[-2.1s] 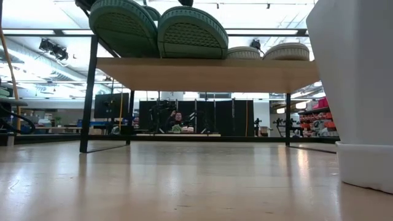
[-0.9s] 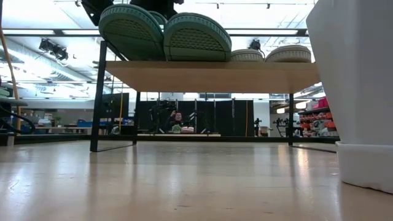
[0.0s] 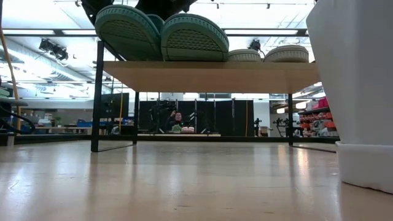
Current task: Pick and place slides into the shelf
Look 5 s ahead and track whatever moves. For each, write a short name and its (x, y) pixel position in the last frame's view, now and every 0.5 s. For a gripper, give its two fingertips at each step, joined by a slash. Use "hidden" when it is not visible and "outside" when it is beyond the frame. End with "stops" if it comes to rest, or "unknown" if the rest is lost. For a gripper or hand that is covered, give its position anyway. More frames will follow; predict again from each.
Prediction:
green slide sandal: (130, 33) (129, 32) (130, 33) (130, 34) (131, 35) (131, 36) (132, 37) (139, 37) (141, 36) (140, 36) (132, 36)
green slide sandal: (195, 38) (194, 38) (195, 38) (195, 38) (195, 38) (196, 38) (196, 38) (203, 39) (204, 39) (203, 39) (200, 39)
robot's left gripper: (120, 28)/(120, 27) (121, 28)/(121, 27) (121, 26)/(120, 25) (119, 8)/(119, 7) (115, 9)/(115, 8) (103, 18)/(103, 16) (109, 32)/(109, 32) (120, 36)/(120, 35) (123, 31)/(123, 31) (126, 28)/(126, 27) (132, 24)/(132, 23)
robot's right gripper: (121, 25)/(121, 25) (126, 37)/(126, 37) (129, 50)/(129, 50) (133, 58)/(133, 58) (137, 64)/(137, 64) (136, 63)/(136, 63) (135, 62)/(135, 62) (133, 52)/(133, 52) (129, 48)/(129, 48) (127, 34)/(127, 35) (120, 8)/(122, 15)

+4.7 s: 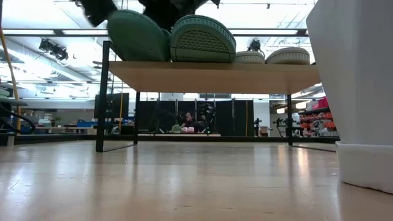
green slide sandal: (139, 36) (125, 36) (125, 35) (125, 35) (125, 36) (127, 21) (137, 14) (130, 20) (125, 32) (125, 37) (129, 36)
green slide sandal: (203, 39) (196, 38) (196, 38) (196, 38) (196, 38) (196, 38) (196, 38) (196, 38) (195, 38) (197, 38) (201, 38)
robot's left gripper: (128, 26)/(127, 25) (132, 24)/(132, 23) (135, 8)/(135, 7) (135, 7)/(135, 6) (131, 3)/(131, 2) outside outside outside outside outside (101, 6)/(100, 4)
robot's right gripper: (126, 27)/(127, 31) (126, 3)/(129, 13) (146, 7)/(147, 21) (140, 11)/(142, 28) (136, 21)/(137, 28) (133, 1)/(133, 3) outside outside (134, 1)/(134, 2) (135, 12)/(135, 14) (142, 9)/(142, 11)

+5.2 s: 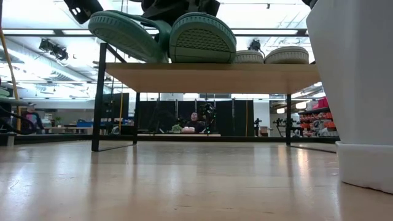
robot's left gripper: (102, 11)/(101, 9) (103, 12)/(102, 11) (103, 12)/(103, 11) outside outside outside outside outside (126, 1)/(126, 1) (107, 3)/(107, 3) (106, 15)/(106, 15)
robot's right gripper: (141, 12)/(141, 14) (141, 14)/(142, 25) (148, 10)/(149, 22) outside/(180, 8) outside outside outside outside outside outside outside

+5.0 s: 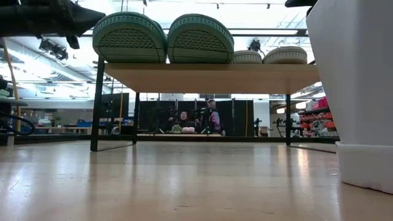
robot's left gripper: (106, 15)/(106, 15) (105, 22)/(105, 22) (108, 37)/(108, 37) stops
robot's right gripper: outside (286, 3)/(286, 3) (286, 4)/(286, 4) (286, 5)/(286, 5) outside outside (323, 7)/(323, 7) (308, 21)/(308, 21) (312, 21)/(312, 21) (320, 10)/(320, 10) (316, 26)/(316, 26)

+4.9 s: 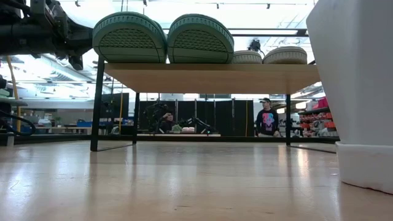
robot's right gripper: (316, 23)/(316, 23) (320, 27)/(320, 27) (319, 36)/(319, 36) stops

